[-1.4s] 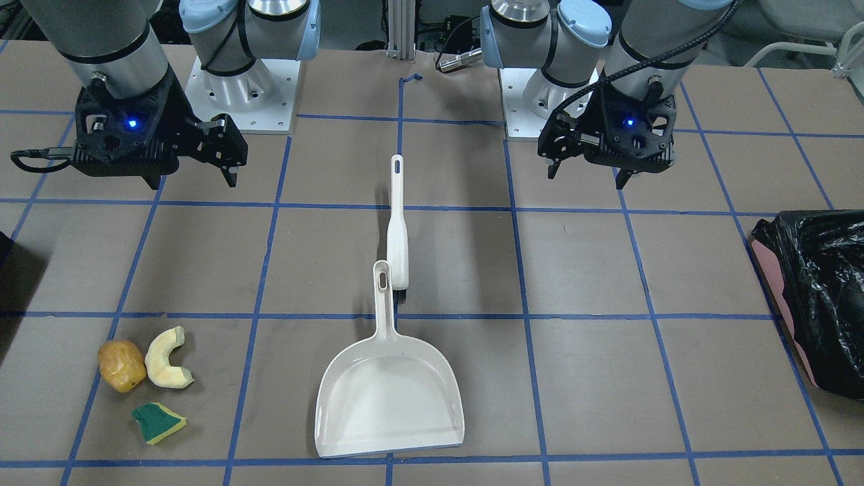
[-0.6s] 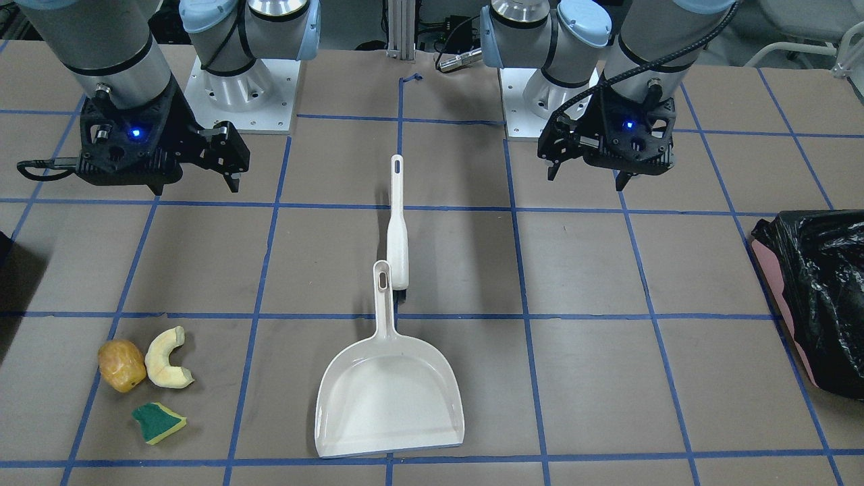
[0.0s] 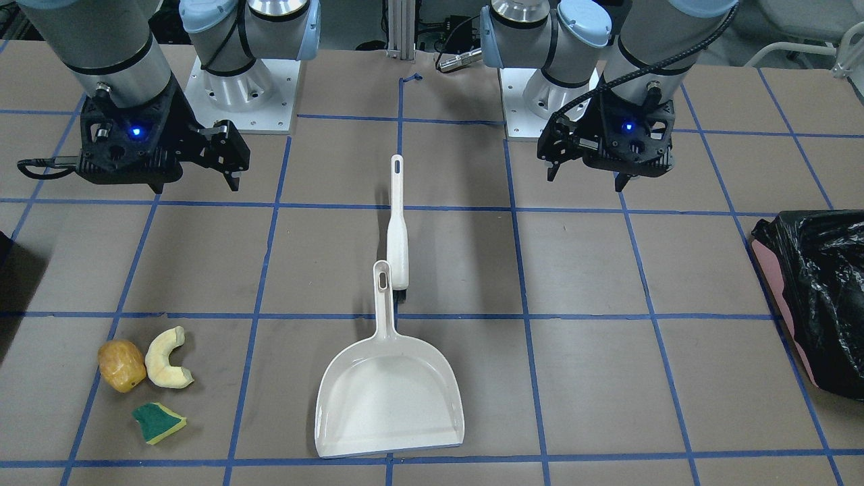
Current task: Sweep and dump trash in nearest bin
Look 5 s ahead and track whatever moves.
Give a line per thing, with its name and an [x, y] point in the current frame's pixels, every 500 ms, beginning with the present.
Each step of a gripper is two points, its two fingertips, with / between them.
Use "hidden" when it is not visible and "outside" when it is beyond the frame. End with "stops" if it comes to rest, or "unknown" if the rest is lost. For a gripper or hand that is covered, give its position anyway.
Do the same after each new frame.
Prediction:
robot's left gripper: [614, 187]/[553, 177] [615, 187]/[554, 178] [614, 189]/[552, 180] [603, 181]/[544, 171] [573, 168]/[520, 157] [529, 163]/[480, 151] [489, 158]/[443, 147] [463, 155]/[417, 145] [439, 164]/[395, 154] [423, 176]/[381, 166] [417, 177]/[379, 167]
robot's right gripper: [234, 187]/[165, 189] [238, 185]/[169, 187] [246, 187]/[178, 188] [310, 227]/[245, 229] [329, 294]/[267, 299] [342, 328]/[282, 334] [367, 320]/[310, 328] [397, 303]/[345, 315] [409, 291]/[360, 305] [403, 284]/[362, 295] [399, 285]/[367, 294]

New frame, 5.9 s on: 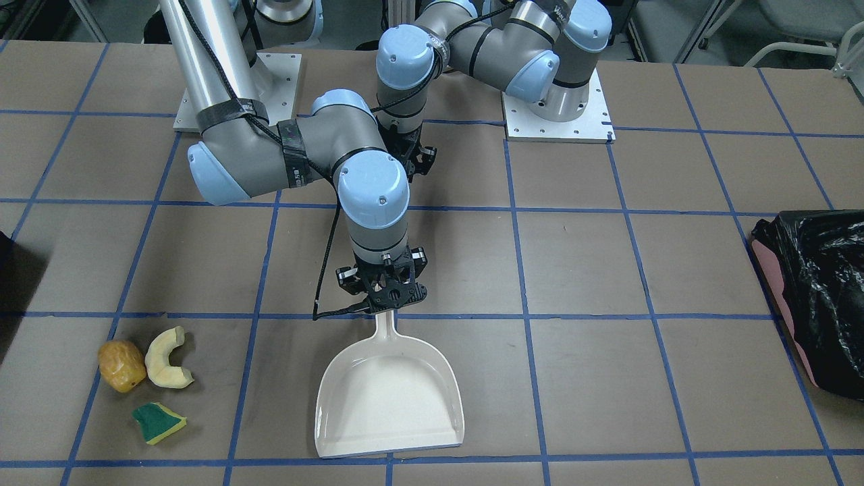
white dustpan: [389, 385] [359, 391] [329, 397] [300, 403] [197, 396] [94, 387] [69, 354] [47, 326] [44, 338] [42, 350] [39, 360]
white hand brush: hidden hidden hidden [398, 239] [404, 263] [409, 289] [390, 333] [371, 375] [337, 387] [302, 399] [269, 409]
robot's left gripper: [410, 179]/[382, 172] [407, 180]/[384, 174] [406, 180]/[393, 177] [418, 179]/[405, 177] [429, 193]/[414, 192] [415, 215]/[400, 215] [389, 261]/[373, 262] [362, 292]/[345, 294] [332, 305]/[315, 308] [295, 319]/[278, 321] [271, 322]/[253, 324]
robot's right gripper: [398, 286]/[371, 293] [393, 287]/[375, 291] [374, 289]/[355, 293] [287, 295]/[265, 300] [159, 286]/[134, 295] [49, 279]/[22, 292] outside outside outside outside outside

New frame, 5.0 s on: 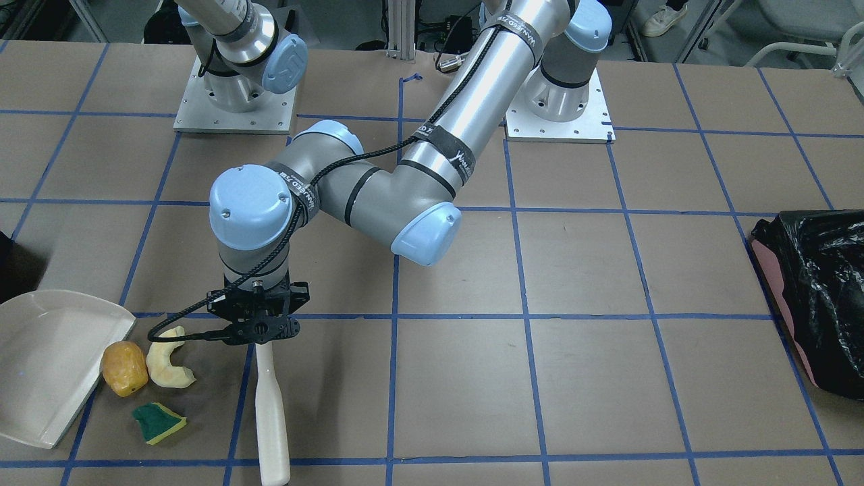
white dustpan: [39, 360] [43, 360] [47, 359] [51, 360] [53, 361] stops
white hand brush: [270, 410] [241, 390] [212, 371] [176, 360] [137, 342] [93, 312] [78, 312] [95, 343] [127, 372] [162, 400] [162, 411]
yellow-brown potato: [124, 367] [125, 368] [125, 369] [116, 375] [97, 381] [63, 386] [46, 388] [49, 386] stops
pale curved food piece: [166, 358] [168, 358] [170, 357] [162, 349] [148, 341] [123, 334] [111, 330] stops
green and yellow sponge: [159, 423] [159, 423] [158, 423] [132, 425] [113, 419] [104, 401] [100, 392] stops
robot's left gripper: [272, 322]/[255, 324] [239, 310]/[222, 312] [208, 287]/[191, 289] [190, 279]/[173, 280] [150, 276]/[133, 276] [111, 242]/[92, 241] [80, 209]/[60, 206] [112, 247]/[93, 245] [189, 322]/[172, 319] [234, 344]/[219, 340] [213, 331]/[198, 326]

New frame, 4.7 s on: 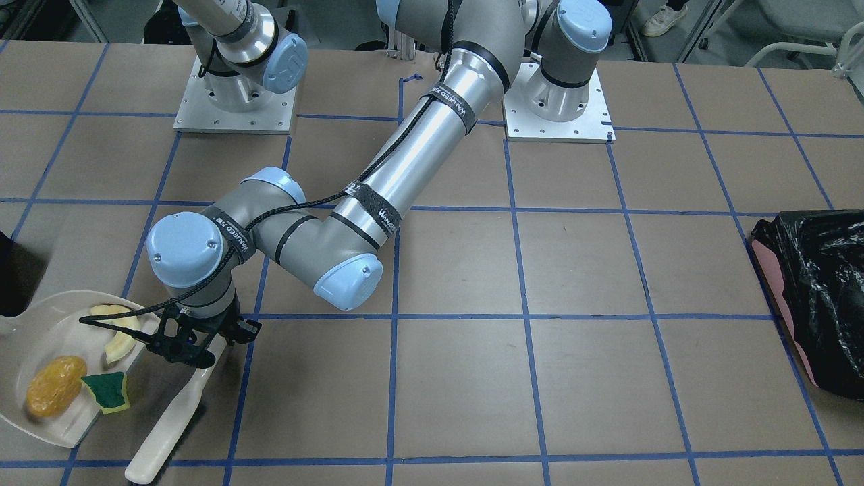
white dustpan: [59, 363] [59, 363] [59, 363] [63, 364] [67, 365] [72, 367] [77, 369] [75, 368] [70, 364] [65, 361] [53, 349]
white hand brush: [175, 412] [153, 411] [130, 411] [111, 401] [94, 389] [79, 381] [74, 382] [135, 377] [235, 368] [334, 360] [379, 332]
yellow-brown potato: [55, 386] [55, 386] [55, 386] [54, 386] [52, 385] [51, 385] [48, 387] [42, 388] [33, 390] [24, 391] hidden
pale curved food piece: [116, 331] [116, 331] [116, 331] [120, 332] [124, 334] [128, 335] [133, 336] [129, 334] [120, 330] [112, 326] [91, 320]
green and yellow sponge: [107, 392] [106, 392] [105, 392] [101, 383] [96, 372] [92, 363] [92, 357] [87, 354] [79, 351] [71, 349] [53, 339]
robot's left gripper: [232, 342]/[218, 337] [199, 327]/[183, 321] [185, 333]/[169, 328] [177, 343]/[161, 337] [160, 327]/[143, 322] [136, 298]/[119, 293] [136, 298]/[119, 292] [134, 284]/[114, 278] [202, 262]/[181, 258] [353, 274]/[334, 273] [409, 219]/[394, 219]
robot's right gripper: outside outside outside outside outside outside outside outside [9, 296]/outside [15, 298]/outside [1, 298]/outside

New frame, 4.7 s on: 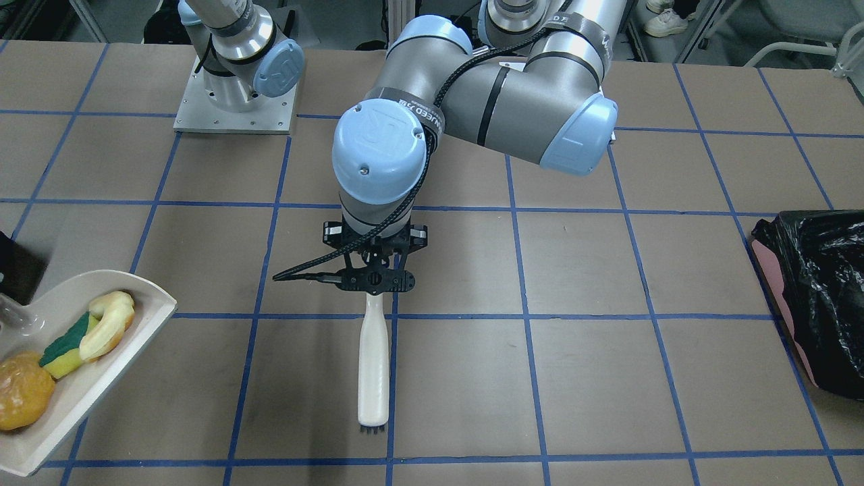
white dustpan: [63, 359] [46, 342] [29, 325] [13, 293] [3, 224] hidden hidden hidden hidden hidden hidden
white hand brush: [374, 356] [383, 316] [392, 276] [397, 245] [394, 244] [393, 240] [391, 237] [390, 233] [391, 230] stops
pale curved food piece: [108, 324] [80, 317] [51, 309] [23, 285] [0, 216] hidden hidden hidden hidden hidden hidden
green and yellow sponge: [67, 348] [43, 332] [19, 316] [0, 304] hidden hidden hidden hidden hidden hidden hidden
robot's left gripper: [383, 255]/[366, 254] [418, 201]/[404, 201] [415, 173]/[400, 172] [412, 177]/[398, 175] [411, 176]/[398, 175] [411, 174]/[398, 173] [415, 173]/[398, 171] [422, 172]/[381, 167] [445, 191]/[392, 189] [504, 217]/[447, 218] [554, 228]/[493, 223]
robot's right gripper: [11, 299]/outside outside outside outside outside outside outside outside outside outside outside

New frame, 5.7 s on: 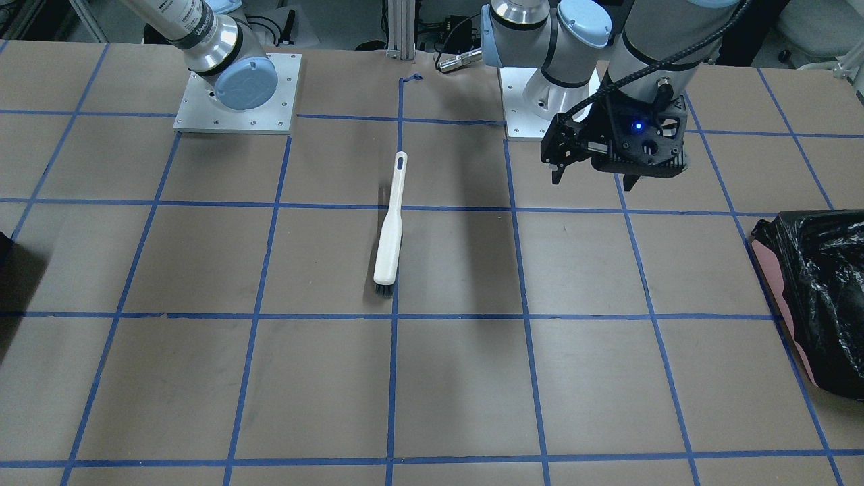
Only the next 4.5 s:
white dustpan: hidden hidden hidden hidden hidden [0, 333] [48, 370] [111, 418] [211, 433] [341, 420]
robot's left gripper: [622, 186]/[557, 181] [634, 181]/[570, 174] [646, 181]/[582, 175] [646, 180]/[582, 174] [647, 178]/[582, 172] [648, 177]/[583, 172] stops
robot's right gripper: outside outside outside outside outside outside outside [71, 315]/[40, 325] [269, 325]/[245, 328] [387, 312]/[366, 313]

